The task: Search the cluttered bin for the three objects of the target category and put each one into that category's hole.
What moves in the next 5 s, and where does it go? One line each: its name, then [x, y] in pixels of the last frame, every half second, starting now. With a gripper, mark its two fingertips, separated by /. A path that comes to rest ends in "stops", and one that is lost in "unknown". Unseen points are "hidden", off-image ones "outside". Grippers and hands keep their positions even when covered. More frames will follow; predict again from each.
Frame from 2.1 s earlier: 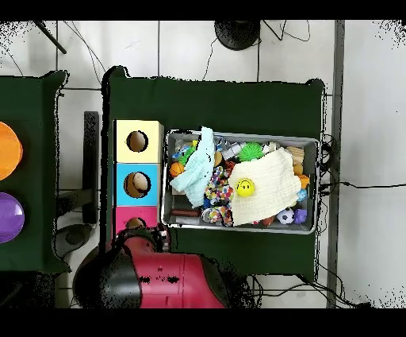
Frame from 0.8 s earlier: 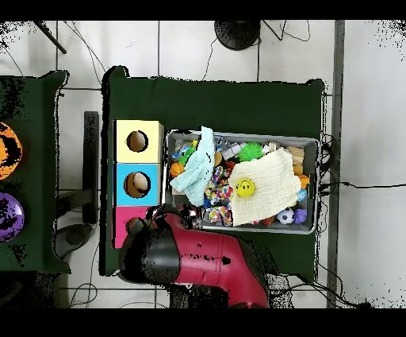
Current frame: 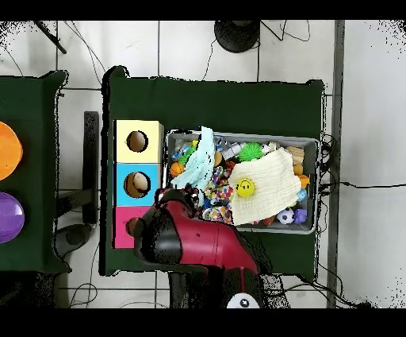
gripper: [178, 181]/[192, 180] [184, 175]/[197, 175] [180, 181]/[193, 181] [173, 175]/[185, 175] [168, 169]/[180, 169] [167, 165]/[179, 165] [169, 168]/[181, 167] [172, 172]/[184, 172] [175, 175]/[187, 175] [176, 173]/[188, 173] [176, 170]/[188, 170]

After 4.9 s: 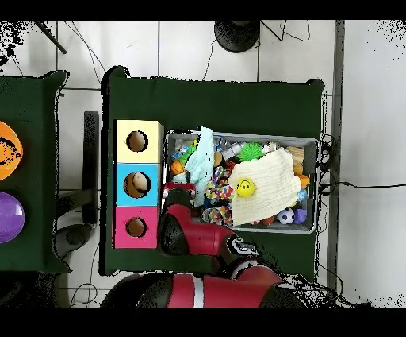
light blue cloth: [198, 169] [199, 168] [200, 168] [199, 168] [200, 168] [201, 167] [203, 164] [202, 162] [198, 160] stops
gripper: [176, 171]/[188, 171] [175, 165]/[187, 166] [173, 160]/[186, 161] [171, 161]/[183, 162] [171, 160]/[183, 161] [174, 156]/[186, 157] [185, 146]/[197, 148] [185, 144]/[197, 146] [178, 145]/[189, 147] [181, 145]/[185, 145] [180, 146]/[184, 147]

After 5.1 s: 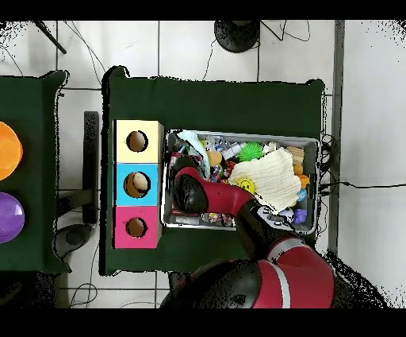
green spiky ball: hidden [185, 159] [183, 162] [182, 166] [187, 171] [192, 182] [188, 196] [170, 207] [156, 220] [152, 222] [159, 219]
light blue cloth: [197, 160] [199, 161] [199, 163] [198, 165] [197, 168] [196, 169] stops
gripper: [180, 147]/[184, 148] [176, 160]/[181, 160] [173, 164]/[178, 164] [171, 164]/[176, 164] [177, 168]/[182, 168] [182, 181]/[187, 181] [180, 196]/[185, 196] [154, 205]/[160, 205] [137, 219]/[142, 219] [140, 217]/[145, 217] [150, 211]/[156, 212]

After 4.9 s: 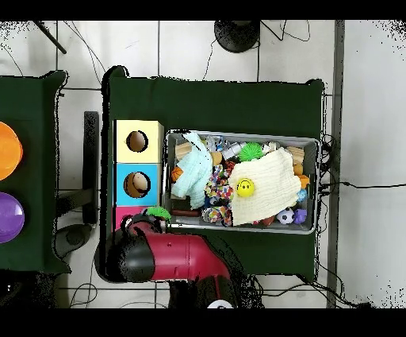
green spiky ball: [157, 220] [169, 215] [184, 211] [189, 207] [177, 205] [163, 206] [162, 205] [160, 203] [160, 193] [162, 192] [163, 190]
gripper: [148, 213]/[153, 213] [159, 210]/[165, 210] [173, 206]/[179, 207] [176, 201]/[182, 202] [164, 202]/[169, 202] [152, 203]/[157, 203] [149, 200]/[154, 201] [144, 195]/[150, 195] [145, 188]/[150, 188] [148, 186]/[154, 187] [150, 183]/[155, 183]

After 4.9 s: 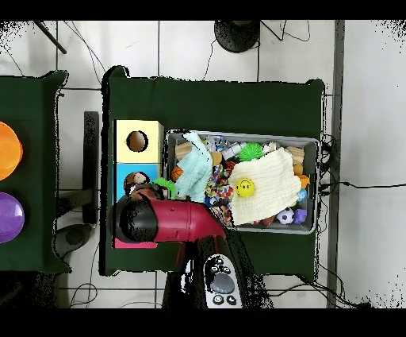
green spiky ball: [163, 190] [163, 189] [162, 190] [159, 191] [154, 196] [189, 206] [189, 207] [189, 207] [190, 207] hidden [187, 207]
gripper: [150, 183]/[155, 184] [150, 183]/[155, 183] [149, 183]/[154, 183] [140, 186]/[146, 186] [127, 193]/[140, 193] [127, 197]/[141, 198] [125, 196]/[139, 196] [134, 194]/[148, 195] [153, 187]/[167, 190] [191, 182]/[205, 186] [207, 184]/[221, 188]

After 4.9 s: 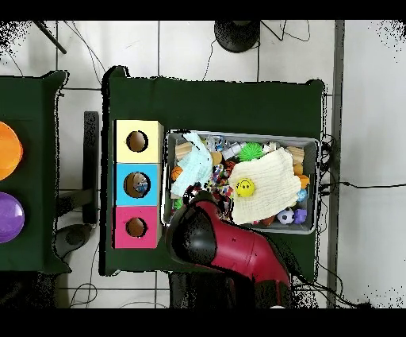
gripper: [206, 184]/[220, 188] [202, 183]/[215, 188] [187, 176]/[199, 183] [198, 177]/[207, 187] [218, 183]/[224, 194] [206, 188]/[212, 199] [203, 185]/[209, 196] [196, 186]/[203, 197] [204, 183]/[210, 194] [210, 179]/[215, 189] [206, 173]/[212, 182]

